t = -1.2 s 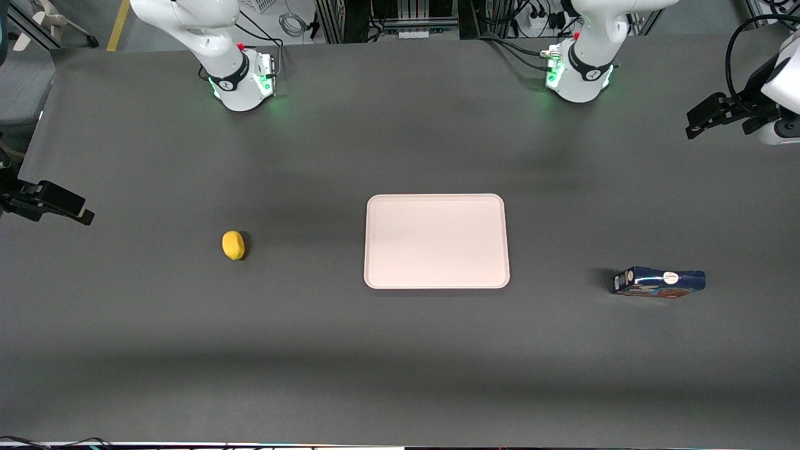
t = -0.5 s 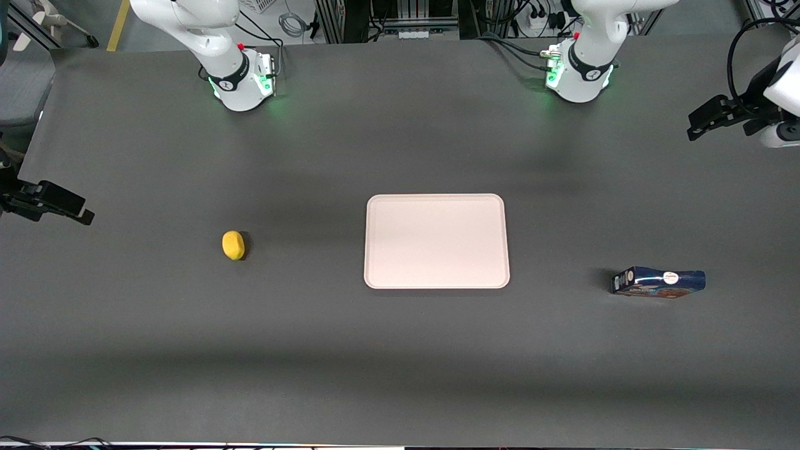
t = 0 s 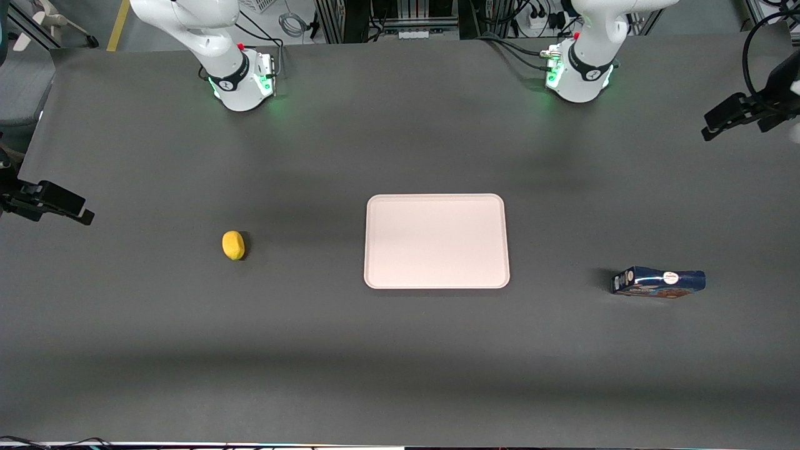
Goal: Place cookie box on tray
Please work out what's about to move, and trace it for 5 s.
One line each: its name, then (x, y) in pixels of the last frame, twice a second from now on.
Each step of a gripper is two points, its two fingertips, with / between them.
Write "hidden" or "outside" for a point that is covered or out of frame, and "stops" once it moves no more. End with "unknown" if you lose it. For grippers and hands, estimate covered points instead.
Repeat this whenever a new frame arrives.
blue cookie box: (659, 283) (659, 283) (659, 283) (659, 283) (659, 283) (659, 281) (663, 283) (669, 257) hidden hidden (494, 238)
right gripper: (704, 138)/(706, 121) (746, 153)/(740, 146) (733, 227)/(745, 180) (694, 294)/(687, 252) (672, 293)/(666, 261) (663, 287)/(659, 265) (665, 287)/(664, 267) (677, 263)/(678, 244) (598, 250)/(606, 238) (501, 240)/(516, 238) (485, 236)/(504, 236)

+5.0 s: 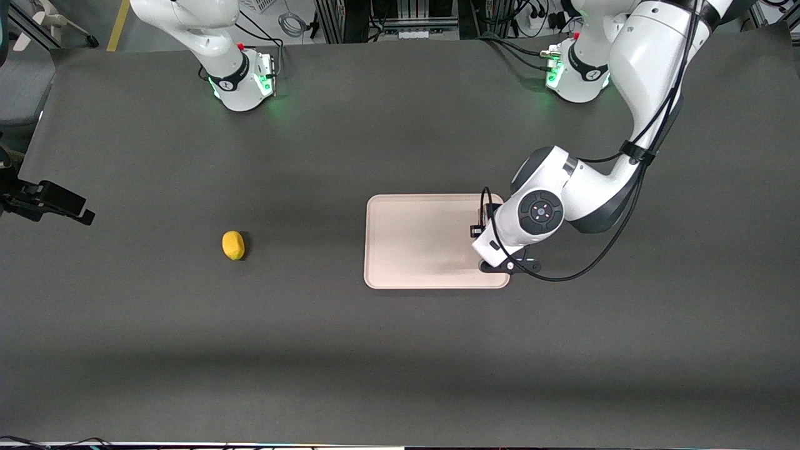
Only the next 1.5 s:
right gripper: (485, 236)/(504, 236) (476, 235)/(501, 235) (523, 228)/(548, 230) (657, 146)/(662, 132)

